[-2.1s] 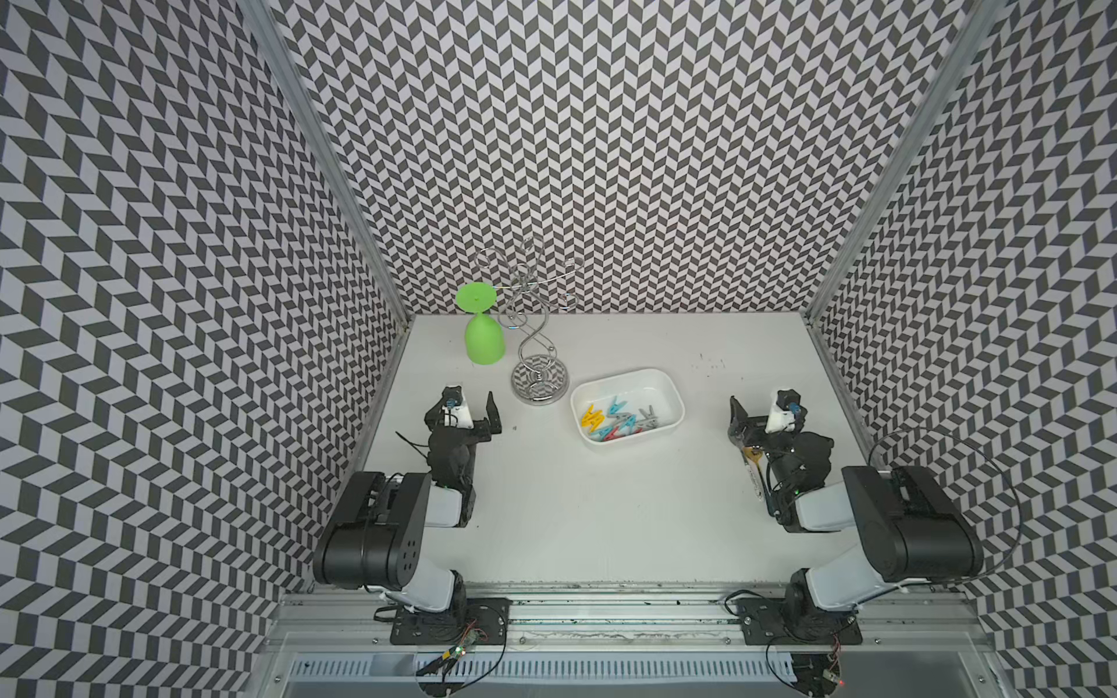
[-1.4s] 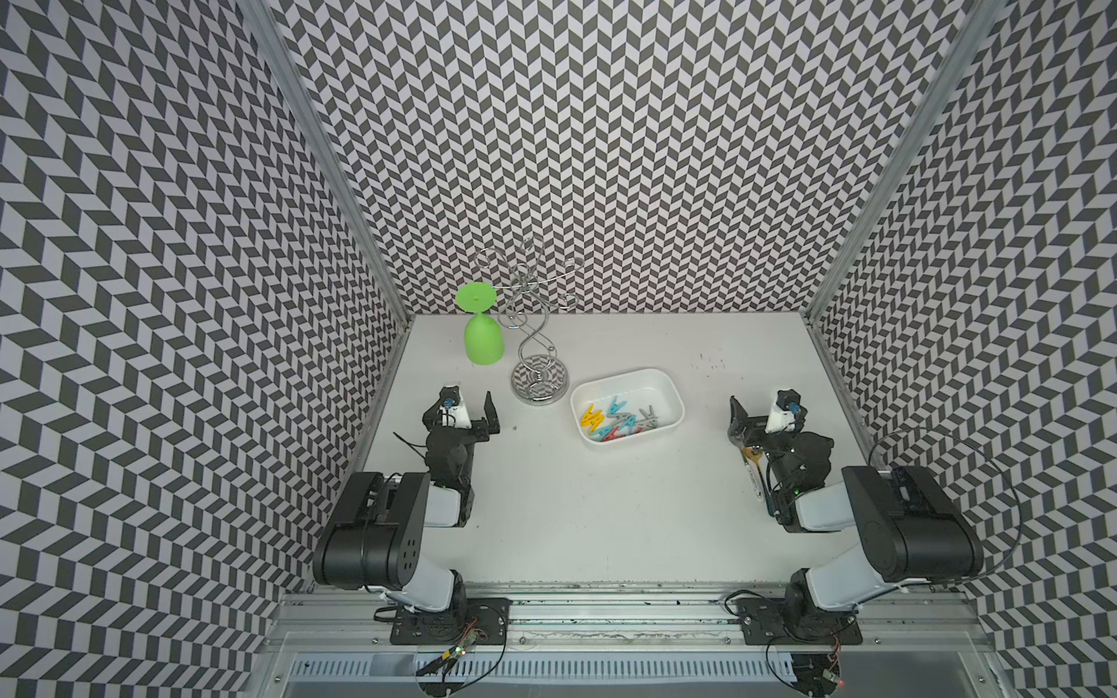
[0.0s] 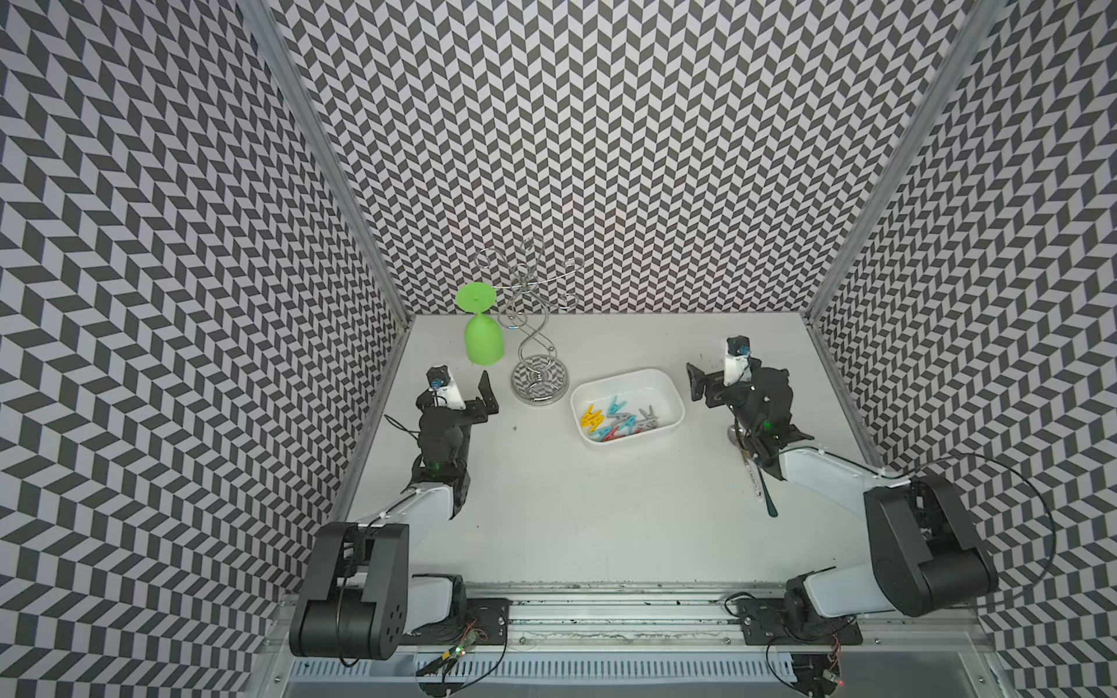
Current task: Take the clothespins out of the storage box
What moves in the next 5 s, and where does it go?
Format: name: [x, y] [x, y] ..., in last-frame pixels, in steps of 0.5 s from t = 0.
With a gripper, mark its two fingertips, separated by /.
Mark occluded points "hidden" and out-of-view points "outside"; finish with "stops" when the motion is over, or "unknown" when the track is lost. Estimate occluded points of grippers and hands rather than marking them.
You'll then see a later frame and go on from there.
white storage box: [627, 407] [627, 407] [626, 409] [623, 417] [624, 459] [624, 490] stops
teal clothespin: [614, 407] [614, 407] [614, 410] [613, 419] [613, 459] [613, 488] [616, 492] [616, 492] [616, 492] hidden hidden
yellow clothespin: [592, 415] [592, 415] [591, 419] [590, 431] [588, 473] [585, 500] stops
gray clothespin: [621, 417] [621, 417] [621, 420] [621, 428] [622, 470] [620, 500] stops
yellow clothespin: [593, 422] [593, 422] [593, 426] [593, 438] [593, 481] [590, 509] stops
red clothespin: [614, 433] [614, 433] [615, 437] [616, 448] [614, 493] [611, 523] stops
robot's left gripper: [441, 380]/[485, 373] [456, 378]/[498, 369] [463, 381]/[504, 373] [465, 381]/[506, 373] [477, 379]/[519, 373] [491, 376]/[532, 371] [516, 371]/[558, 371] [573, 403]/[609, 412] [612, 446]/[639, 457] [618, 470]/[635, 477] [615, 478]/[627, 483]
robot's right gripper: [690, 364]/[731, 355] [661, 382]/[700, 378] [669, 402]/[686, 401] [674, 411]/[678, 411] [680, 455]/[684, 455] [688, 502]/[693, 503] [678, 499]/[695, 503] [662, 453]/[687, 449] [673, 445]/[694, 443] stops

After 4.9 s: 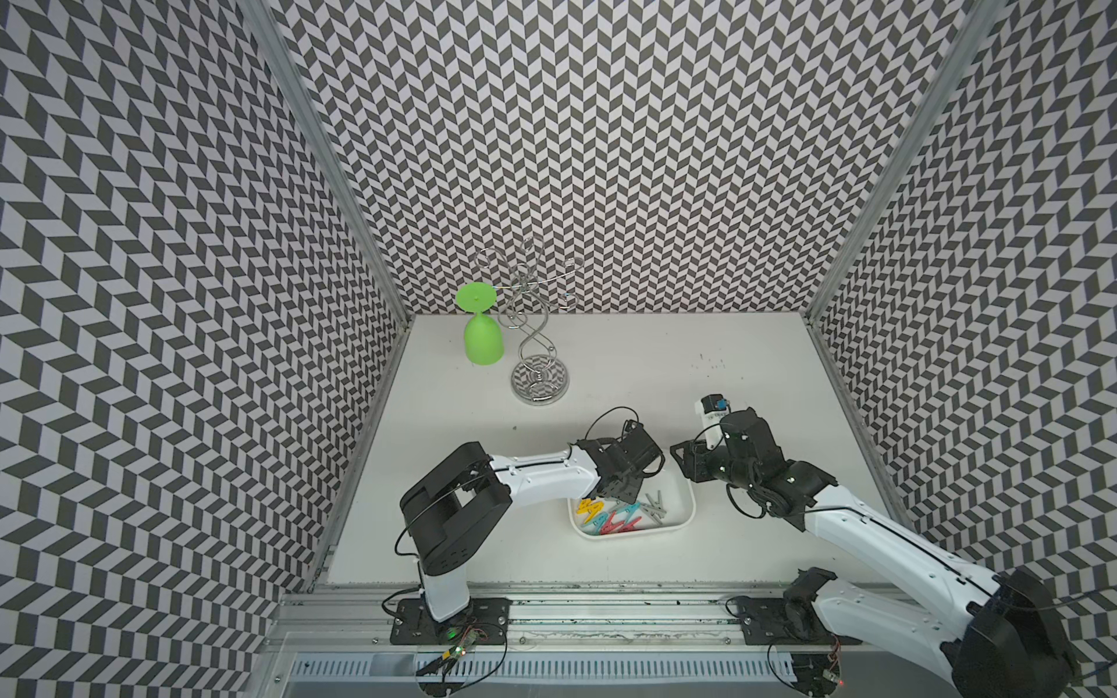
robot's left gripper: [616, 477]/[628, 482] [615, 482]/[622, 485] [614, 473]/[616, 474] [554, 453]/[557, 453] [516, 479]/[518, 479] [518, 476]/[528, 474] [565, 446]/[576, 445] [585, 473]/[596, 475] [586, 485]/[595, 487] stops
robot's right gripper: [671, 449]/[691, 447] [671, 451]/[689, 449] [671, 452]/[689, 449] [671, 452]/[689, 449] [670, 453]/[688, 450] [670, 453]/[688, 450] [670, 454]/[688, 450] [661, 463]/[678, 457] stops

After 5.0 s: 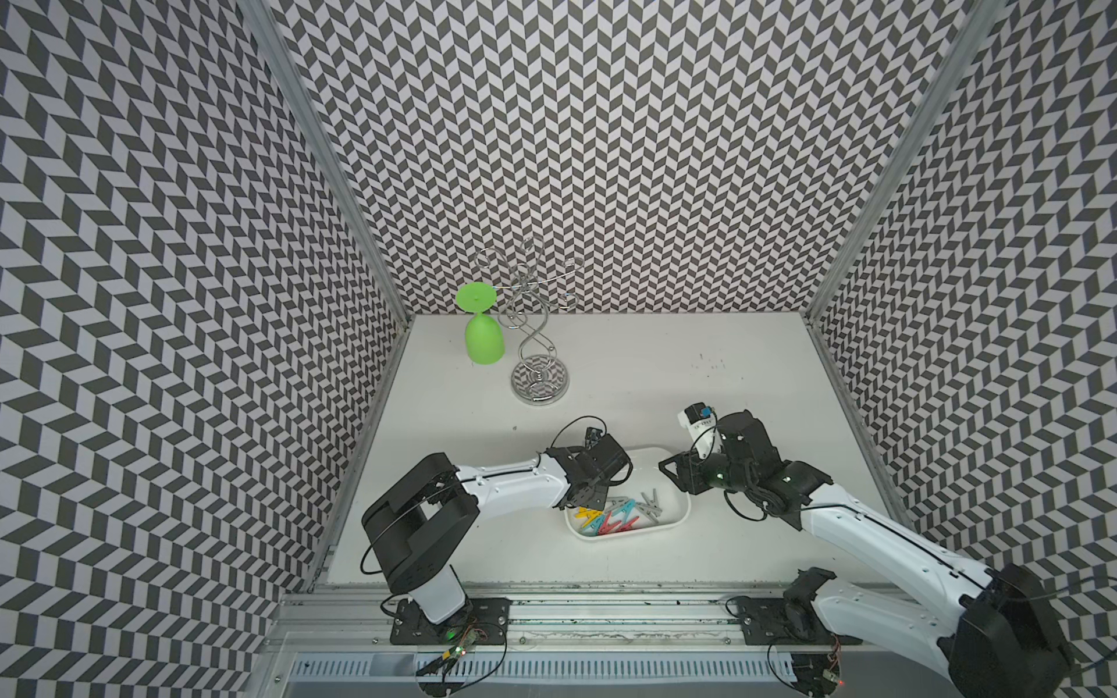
gray clothespin: [616, 501] [616, 501] [616, 501] [616, 501] [616, 501] [616, 501] [616, 501] hidden hidden [604, 468] hidden
robot's left gripper: [585, 489]/[586, 489] [575, 455]/[577, 456] [529, 481]/[531, 481] [534, 489]/[543, 489] [554, 465]/[568, 467] [586, 484]/[607, 495] [589, 489]/[604, 499] [593, 495]/[607, 506] [607, 492]/[612, 496] [604, 490]/[605, 491] [549, 477]/[550, 477]
robot's right gripper: [659, 466]/[675, 461] [661, 466]/[677, 460] [659, 466]/[676, 459] [649, 482]/[667, 473] stops

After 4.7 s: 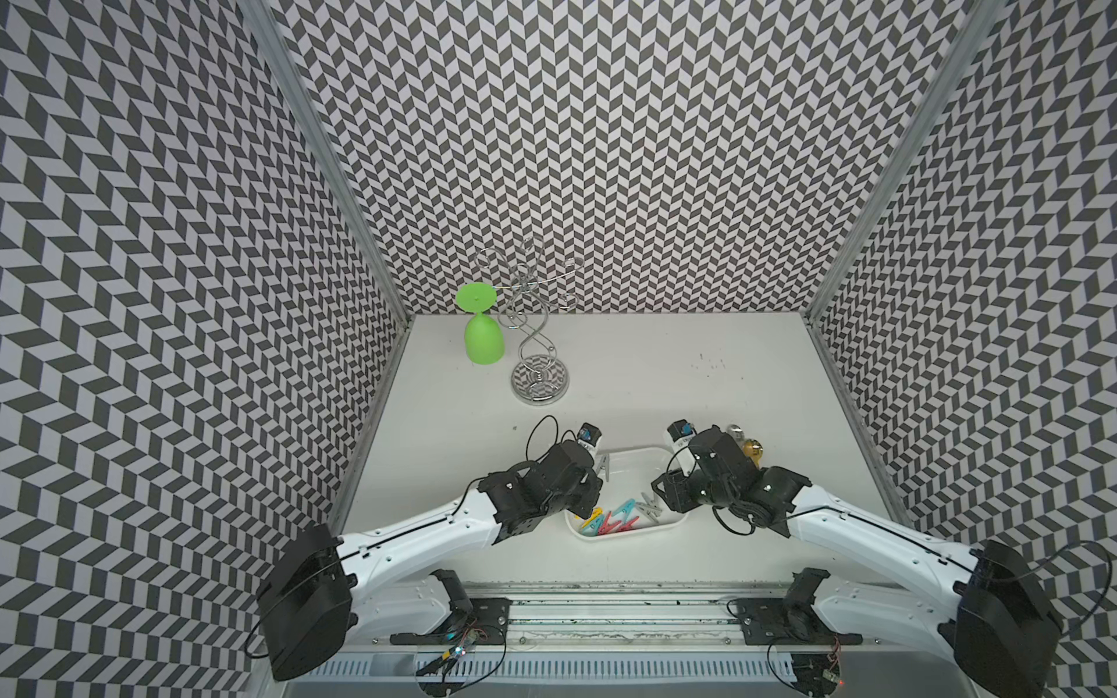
gray clothespin: [604, 468] hidden hidden [545, 482] [545, 482] [545, 482] [545, 482] [545, 482] [545, 482] [545, 482] hidden
robot's left gripper: [593, 479]/[594, 479] [530, 486]/[531, 485] [532, 488]/[540, 486] [528, 474]/[540, 473] [529, 467]/[541, 466] [529, 465]/[541, 465] [529, 465]/[541, 464] [548, 439]/[563, 440] [605, 450]/[619, 459] [606, 500]/[618, 513] [591, 509]/[602, 521]
robot's right gripper: [652, 487]/[670, 479] [649, 492]/[667, 484] [649, 499]/[665, 492] [644, 495]/[659, 490] [645, 490]/[653, 488] [651, 484]/[653, 483] [640, 486]/[652, 481] [635, 476]/[652, 468] [651, 460]/[685, 445] [679, 461]/[716, 453] [684, 458]/[719, 452]

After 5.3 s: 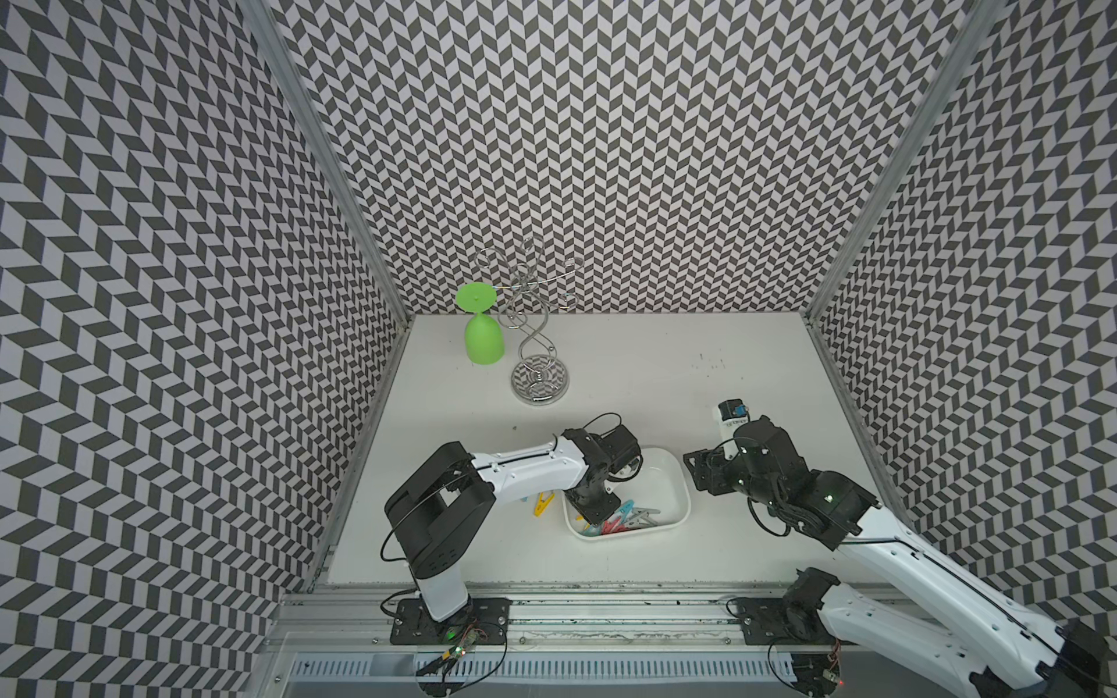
white storage box: [625, 492] [625, 492] [625, 492] [625, 492] [625, 492] [625, 492] [625, 492] [574, 497] [599, 511] stops
yellow clothespin: [588, 515] [588, 518] [588, 518] [588, 518] [586, 517] hidden hidden [529, 518] hidden hidden [522, 513]
red clothespin: [613, 525] [613, 525] [613, 525] [613, 525] [613, 525] [613, 525] [613, 525] [541, 523] [552, 517] stops
robot's left gripper: [591, 510]/[598, 518] [594, 506]/[596, 508] [591, 495]/[602, 505] [588, 505]/[600, 515] [587, 507]/[599, 518] [589, 506]/[595, 511] [573, 487]/[580, 491] [526, 507]/[534, 507] [538, 485]/[546, 486] [541, 470]/[549, 470] [515, 506]/[525, 503]
robot's right gripper: [686, 457]/[719, 451] [686, 457]/[717, 452] [682, 460]/[714, 454] [682, 459]/[713, 454] [682, 459]/[713, 454] [682, 459]/[713, 454] [678, 462]/[713, 454] [672, 469]/[705, 458] [672, 471]/[703, 461] [671, 472]/[702, 461] [663, 479]/[693, 465]

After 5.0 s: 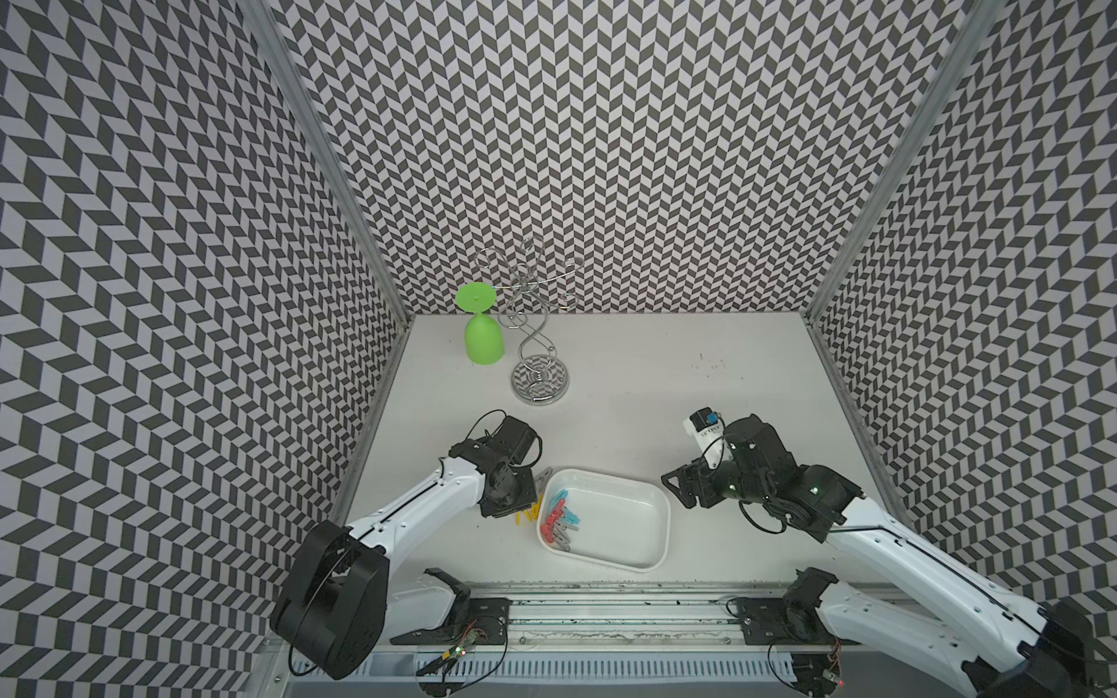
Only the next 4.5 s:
red clothespin: [555, 515] [555, 515] [555, 515] [555, 515] [555, 515] [555, 515] hidden hidden [504, 497] [501, 494]
robot's left gripper: [515, 506]/[525, 503] [517, 489]/[531, 485] [554, 471]/[568, 472] [565, 492]/[578, 498] [555, 506]/[569, 513] [556, 513]/[563, 517] [572, 487]/[578, 490] [525, 470]/[532, 470] [506, 495]/[515, 494] [510, 480]/[522, 479]

